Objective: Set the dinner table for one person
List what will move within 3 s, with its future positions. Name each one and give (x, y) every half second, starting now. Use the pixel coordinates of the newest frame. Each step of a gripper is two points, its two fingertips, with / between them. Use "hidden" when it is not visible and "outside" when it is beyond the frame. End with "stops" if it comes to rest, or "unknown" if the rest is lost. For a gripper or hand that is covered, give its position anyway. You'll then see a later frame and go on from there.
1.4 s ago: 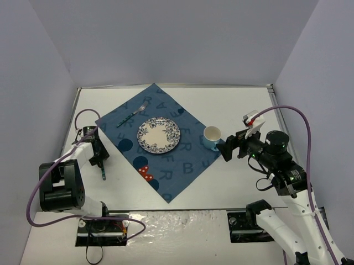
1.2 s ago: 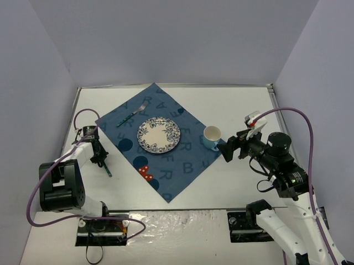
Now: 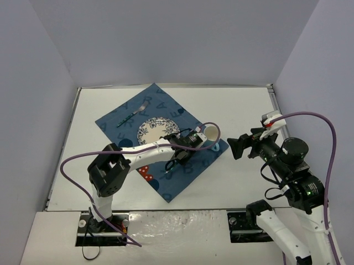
left gripper: (184, 161)/(180, 157) (187, 163)/(181, 158) (191, 167)/(180, 158) (138, 137)/(102, 132) (79, 135)/(30, 148) (77, 143)/(29, 156) (79, 143)/(32, 155)
right gripper: (228, 140)/(236, 158) (232, 138)/(240, 158) (237, 134)/(243, 155) (254, 125)/(253, 146) (263, 125)/(258, 145) stops

